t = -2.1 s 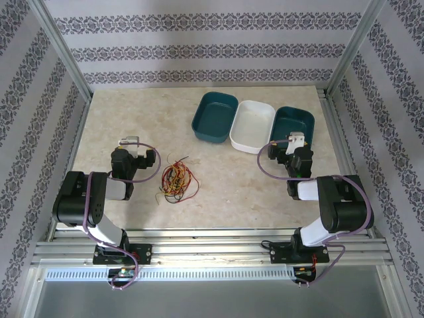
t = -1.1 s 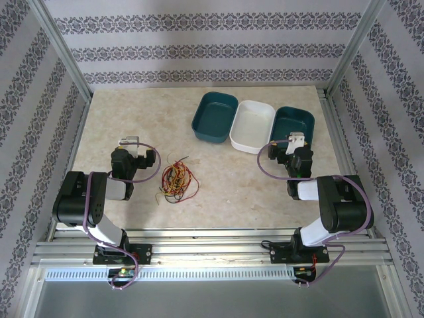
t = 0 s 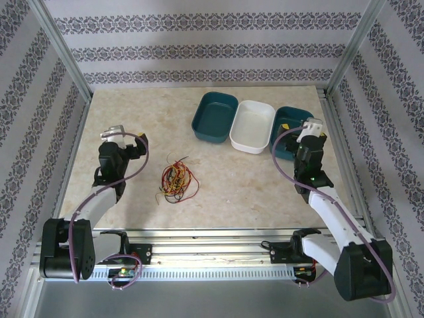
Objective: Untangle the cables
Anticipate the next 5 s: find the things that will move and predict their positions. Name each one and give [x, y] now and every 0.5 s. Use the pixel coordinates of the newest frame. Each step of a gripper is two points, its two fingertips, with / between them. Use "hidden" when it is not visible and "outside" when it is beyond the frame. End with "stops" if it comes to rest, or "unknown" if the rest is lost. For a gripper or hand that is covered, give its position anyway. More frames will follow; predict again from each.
short yellow cable: [175, 176] [175, 176] [178, 174] [186, 171] [205, 171] [213, 172] [214, 172] [214, 170] [215, 167] [217, 162] [221, 151]
long yellow cable: [176, 179] [176, 179] [179, 178] [187, 175] [206, 174] [214, 175] stops
thin yellow cable: [170, 188] [170, 188] [172, 187] [178, 183] [197, 178] [206, 178] stops
red cables: [180, 180] [180, 180] [183, 179] [191, 176] [209, 176] [217, 177] stops
black cable: [174, 184] [174, 184] [176, 183] [182, 180] [200, 178] [207, 179] stops
robot's left gripper: [117, 138]/[140, 134] [147, 163]/[167, 157] [159, 182]/[169, 178] [173, 177]/[173, 177] [197, 172]/[198, 172] [202, 171]/[203, 171] stops
robot's right gripper: [287, 126]/[312, 131] [244, 136]/[269, 135] [227, 146]/[250, 144] [224, 146]/[246, 144] [227, 149]/[243, 149] [227, 158]/[237, 159] [221, 155]/[228, 156] [222, 153]/[223, 153] [218, 144]/[218, 144] [222, 140]/[222, 140] [228, 133]/[228, 133]

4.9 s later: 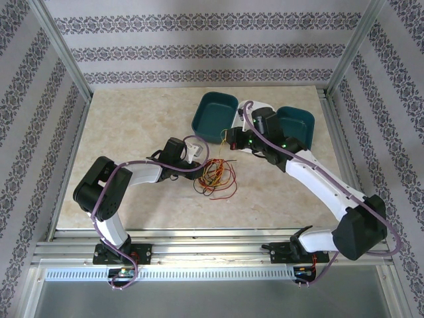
short yellow cable: [219, 154] [227, 140] [237, 128] [250, 122] [278, 123] [291, 124] [290, 127] [290, 129] stops
robot's left gripper: [202, 170]/[204, 171] [202, 170]/[204, 171] [202, 170]/[203, 171] [198, 169]/[207, 172] [197, 166]/[207, 170] [194, 163]/[209, 168] [193, 161]/[208, 166] [193, 160]/[207, 164] [193, 161]/[206, 165] [195, 163]/[206, 167] [199, 166]/[209, 169]
robot's right gripper: [226, 134]/[227, 134] [233, 125]/[234, 125] [244, 112]/[244, 112] [260, 106]/[261, 106] [290, 99]/[291, 100] [302, 105]/[303, 105] [294, 129]/[294, 129] [288, 125]/[299, 129] [284, 119]/[297, 122] [240, 145]/[248, 145] [227, 159]/[233, 160]

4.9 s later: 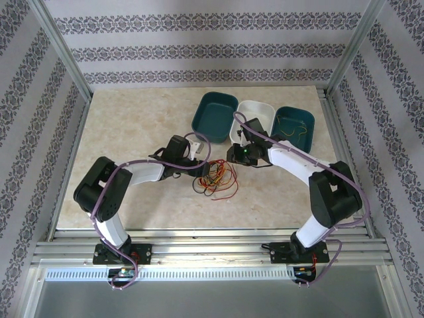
long yellow cable: [217, 175] [217, 175] [218, 175] [219, 174] [220, 173] [222, 171] [222, 170] [224, 168] [230, 164] [236, 160] [243, 155]
robot's right gripper: [229, 159]/[235, 160] [226, 161]/[230, 163] [224, 164]/[227, 165] [226, 162]/[226, 162] [231, 159]/[231, 159] [236, 153]/[237, 153] [239, 150]/[240, 150] [245, 145]/[245, 145] [254, 135]/[255, 135] [266, 130]/[266, 130] [284, 126]/[285, 126]

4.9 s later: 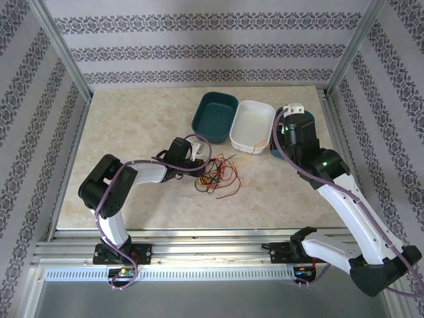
long yellow cable: [241, 156] [252, 149] [261, 143] [269, 138] [291, 127] [297, 127] [295, 122] [304, 112] [298, 127] [303, 121] [297, 132]
robot's right gripper: [281, 127]/[281, 127] [298, 121]/[299, 121] [311, 115]/[311, 115] [322, 110]/[323, 111] [340, 99]/[341, 99] [343, 77]/[344, 77] [329, 63]/[330, 63] [340, 50]/[340, 50] [346, 56]/[347, 56] [336, 69]/[337, 69] [331, 93]/[332, 93]

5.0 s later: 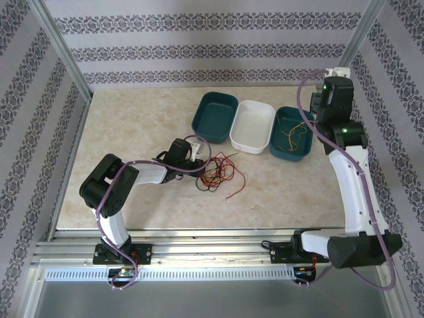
long yellow cable: [297, 133] [293, 137] [289, 140] stops
robot's right gripper: [331, 94]/[332, 94] [317, 114]/[317, 114] [311, 114]/[312, 114] [303, 119]/[303, 119] [295, 127]/[298, 127] [290, 121]/[298, 123] [287, 122]/[296, 124] [255, 139]/[262, 140] [218, 153]/[223, 154] [214, 159]/[219, 160] [215, 159]/[220, 160]

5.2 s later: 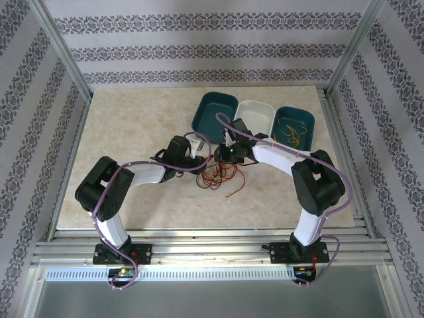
thin yellow cable: [214, 173] [214, 172] [214, 167] [217, 155] [220, 143] [227, 129] [238, 115] [255, 110] [254, 115] [253, 123] [249, 128]
robot's right gripper: [216, 158]/[221, 159] [216, 159]/[216, 159] [217, 152]/[218, 152] [221, 143]/[222, 143] [225, 131]/[226, 131] [233, 114]/[233, 113] [243, 97]/[244, 97] [265, 88]/[265, 88] [264, 94]/[265, 94] [261, 106]/[262, 106] [253, 112]/[253, 112]

